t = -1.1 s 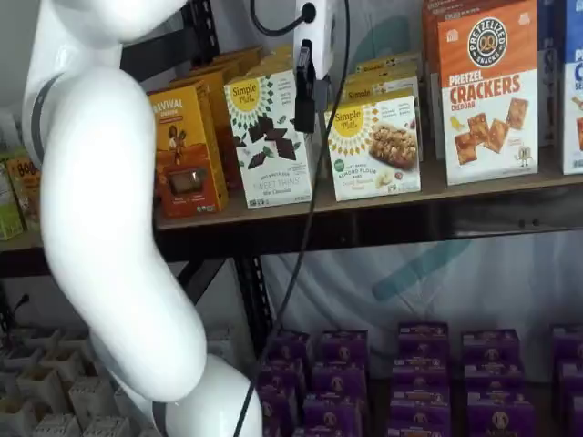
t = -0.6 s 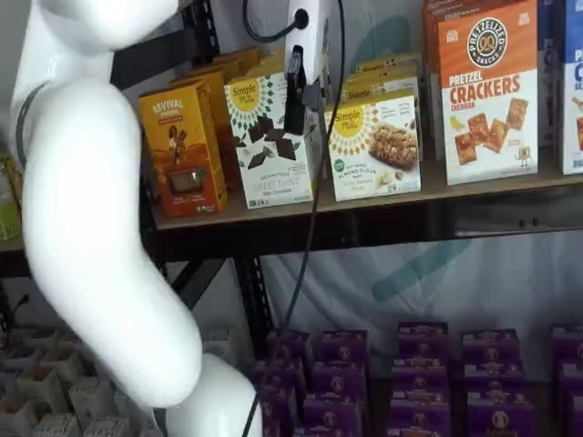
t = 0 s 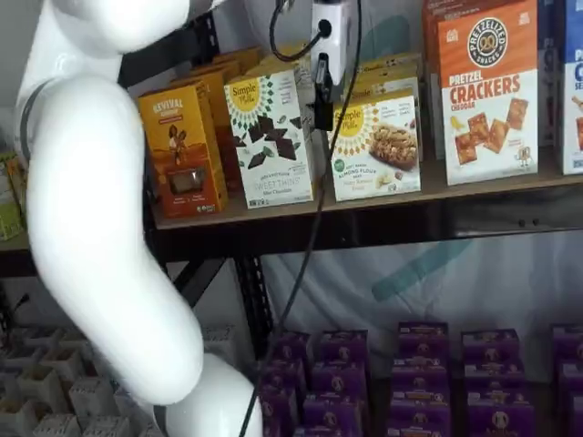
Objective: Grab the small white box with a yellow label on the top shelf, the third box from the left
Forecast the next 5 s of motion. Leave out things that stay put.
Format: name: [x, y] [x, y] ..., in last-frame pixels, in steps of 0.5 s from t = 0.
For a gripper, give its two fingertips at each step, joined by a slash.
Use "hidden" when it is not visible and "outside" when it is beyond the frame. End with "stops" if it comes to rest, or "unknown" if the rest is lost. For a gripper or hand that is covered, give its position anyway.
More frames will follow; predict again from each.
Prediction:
white and yellow almond flour bar box: [373, 147] [373, 147] [373, 147] [373, 147] [373, 147] [373, 147] [373, 147] [372, 147] [364, 153] [356, 159] [351, 163]
gripper: [321, 126]/[332, 93] [342, 133]/[351, 102] [349, 140]/[357, 116] [353, 148]/[360, 125] [354, 149]/[360, 129] [354, 146]/[359, 128] [354, 146]/[358, 132] [354, 144]/[357, 133] [352, 144]/[355, 135] [340, 149]/[343, 141] [329, 160]/[332, 153]

